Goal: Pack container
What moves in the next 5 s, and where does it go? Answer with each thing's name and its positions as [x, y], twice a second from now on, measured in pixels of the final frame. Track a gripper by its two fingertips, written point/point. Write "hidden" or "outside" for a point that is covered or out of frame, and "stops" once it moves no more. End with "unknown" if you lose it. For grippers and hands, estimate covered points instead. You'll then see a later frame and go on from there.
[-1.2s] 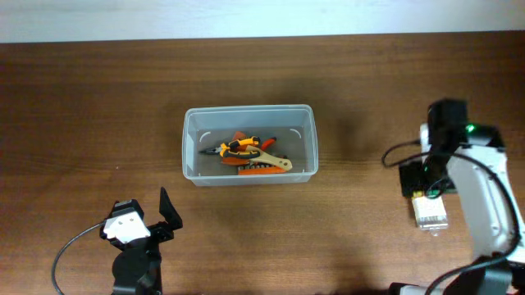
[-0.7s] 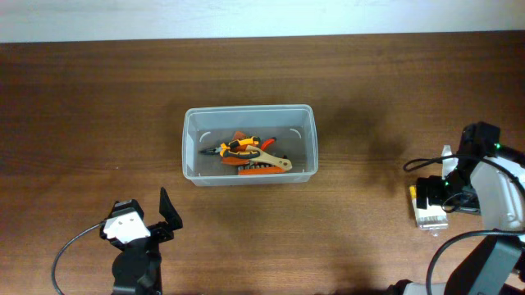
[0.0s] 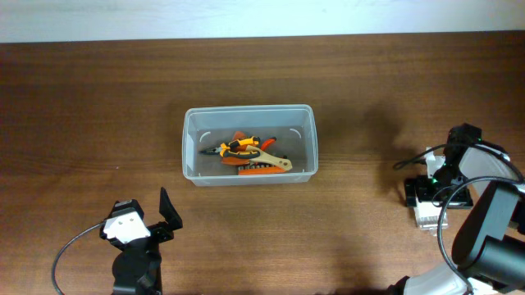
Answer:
clear pack of colored markers: [429, 208] [419, 193] [388, 147] [356, 102] [326, 93] [298, 117] [281, 135] [286, 141] [290, 146] [293, 149] [293, 149]
robot's right gripper: [408, 205]/[445, 206] [415, 201]/[435, 202] [427, 169]/[448, 170] [378, 91]/[399, 84] [284, 96]/[299, 77] [263, 112]/[276, 93] [263, 134]/[280, 124] [272, 138]/[291, 131] [276, 143]/[306, 134] [288, 107]/[323, 100] [399, 64]/[445, 71]

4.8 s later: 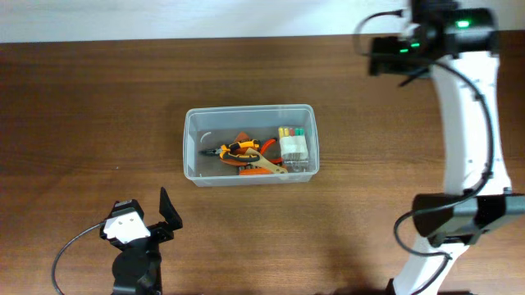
robot's right gripper: [374, 65]/[419, 68] [413, 64]/[459, 73] [413, 64]/[459, 73] [438, 48]/[497, 59] [512, 167]/outside [436, 177]/[497, 181] [386, 174]/[431, 176] [376, 180]/[418, 183] [370, 183]/[413, 182] stops

